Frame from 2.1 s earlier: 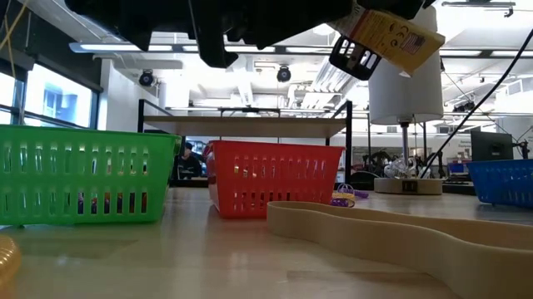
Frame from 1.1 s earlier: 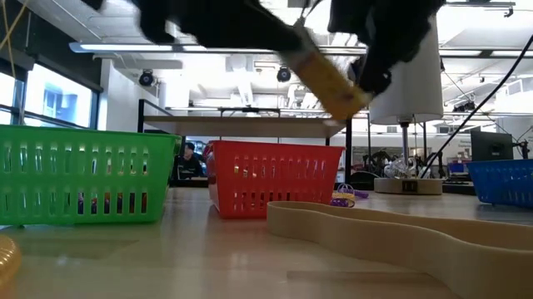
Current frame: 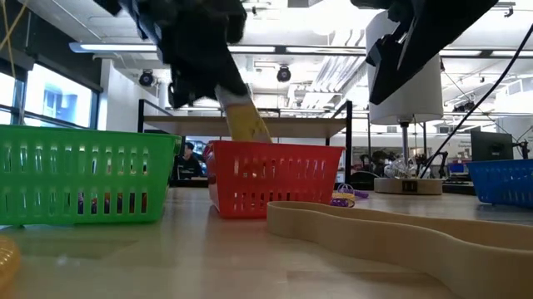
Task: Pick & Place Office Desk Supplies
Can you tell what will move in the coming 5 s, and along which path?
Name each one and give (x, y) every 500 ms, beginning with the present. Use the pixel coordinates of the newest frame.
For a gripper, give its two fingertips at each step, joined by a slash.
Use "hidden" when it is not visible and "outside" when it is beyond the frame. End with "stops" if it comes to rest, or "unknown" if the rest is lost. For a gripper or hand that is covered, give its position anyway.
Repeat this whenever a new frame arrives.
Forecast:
yellow and white box: (245, 122) (261, 151) (266, 151) (272, 150) (266, 156) (270, 169) stops
robot's left gripper: (240, 107)/(243, 98) (256, 135)/(260, 126) (264, 135)/(267, 128) (264, 134)/(267, 126) (257, 140)/(263, 124) (266, 89)/(267, 78) (250, 72)/(252, 64) stops
robot's right gripper: (403, 75)/(376, 103) (409, 71)/(381, 101) (417, 67)/(385, 99) (427, 63)/(391, 97) (427, 63)/(391, 97) (428, 64)/(391, 97) (409, 162)/(379, 157) (353, 174)/(345, 162) (342, 208)/(337, 195) (342, 212)/(339, 207) (340, 211)/(339, 208)

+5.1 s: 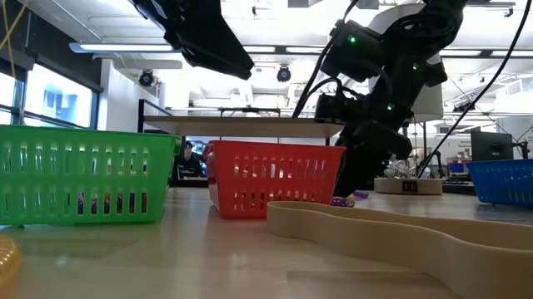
yellow spiral hair tie: (342, 198) (346, 182) (346, 151) (336, 65) (328, 27) (327, 27) (305, 26) (268, 21) (231, 17) (168, 57) (106, 98)
robot's left gripper: (249, 75)/(251, 67) (249, 75)/(251, 66) (257, 65)/(260, 54) (283, 56)/(282, 51) (314, 25)/(309, 21) (324, 30)/(322, 28) (323, 29)/(323, 28) (320, 29)/(320, 29) (239, 8)/(238, 7) (125, 54)/(123, 53) (108, 101)/(106, 100)
robot's right gripper: (340, 210)/(339, 208) (339, 204)/(339, 204) (339, 137)/(339, 137) (341, 3)/(341, 3) (331, 4)/(331, 4) (333, 7)/(332, 7) (334, 7)/(334, 8) (342, 2)/(333, 21) (338, 11)/(323, 47) (338, 12)/(323, 49) (344, 8)/(327, 47)

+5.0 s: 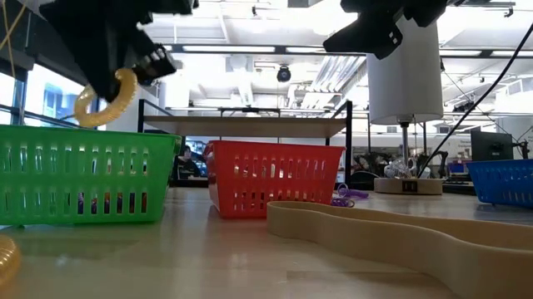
yellow spiral hair tie: (106, 98) (97, 130) (87, 161) (105, 164) (112, 166) stops
robot's left gripper: (108, 101)/(106, 100) (95, 162)/(87, 159) (95, 162)/(86, 159) (110, 165)/(92, 159) (79, 139)/(58, 133) (8, 115)/outside (25, 142)/outside (24, 164)/outside (26, 163)/outside (25, 170)/outside (27, 179)/outside
robot's right gripper: (344, 8)/(327, 47) (352, 5)/(330, 47) (352, 5)/(330, 47) (352, 6)/(330, 47) (352, 6)/(330, 47) (352, 9)/(330, 49) (340, 13)/(314, 55) (339, 21)/(313, 58) stops

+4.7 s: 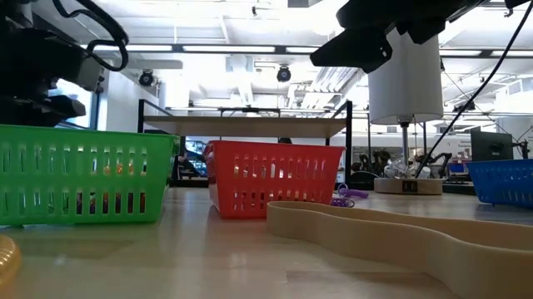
wide tan rubber band: hidden hidden hidden hidden hidden (11, 78) (72, 17) (179, 13) (205, 2) (242, 11) (266, 15)
robot's left gripper: (23, 178)/outside (23, 193)/outside (2, 210)/outside outside outside outside outside outside outside outside outside
robot's right gripper: (339, 19)/(314, 59) (341, 23)/(316, 62) (343, 28)/(317, 66) (343, 29)/(318, 66) (360, 18)/(324, 63) (362, 16)/(325, 62) (362, 16)/(325, 62) (328, 40)/(313, 68) outside outside/(266, 11) outside/(270, 20)

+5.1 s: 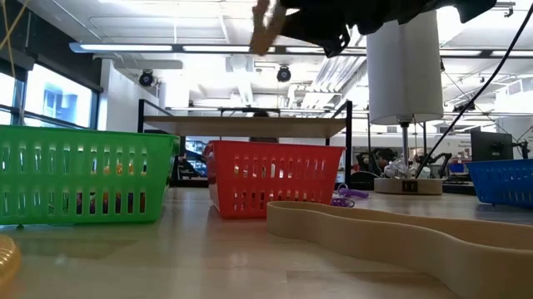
wide tan rubber band: (269, 15) (276, 15) (285, 22) (303, 63) (360, 82) (436, 78) (479, 108) (523, 137) (520, 147) (517, 156) (514, 166)
robot's left gripper: outside outside outside outside (249, 10)/(250, 6) (193, 38)/(181, 33) (166, 69)/(149, 64) (181, 71)/(165, 65) (195, 60)/(177, 50) (201, 55)/(184, 45) (199, 54)/(181, 44)
robot's right gripper: outside/(272, 25) (281, 21)/(280, 24) (285, 21)/(284, 21) (292, 50)/(292, 50) (355, 23)/(355, 23) (422, 32)/(422, 32) (500, 68)/(500, 69) outside outside outside (522, 159)/(522, 159)

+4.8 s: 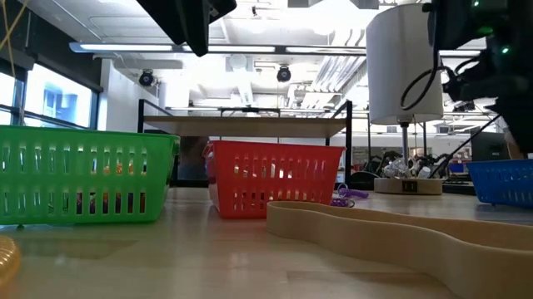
robot's left gripper: (201, 55)/(184, 45) (198, 54)/(179, 42) (198, 53)/(180, 42) (202, 51)/(184, 40) (190, 44)/(167, 30) (191, 44)/(168, 30) (168, 56)/(141, 39) (236, 17)/outside (265, 66)/(257, 58) (267, 87)/(257, 84) (274, 89)/(264, 83)
robot's right gripper: (531, 153)/(531, 153) (525, 164)/(525, 164) (517, 167)/(525, 159) (495, 148)/(503, 143) (469, 105)/(475, 107) (424, 73)/(416, 81) (379, 131)/(376, 128) (356, 172)/(358, 170) (353, 195)/(354, 188) (352, 199)/(354, 195) (354, 202)/(355, 200)

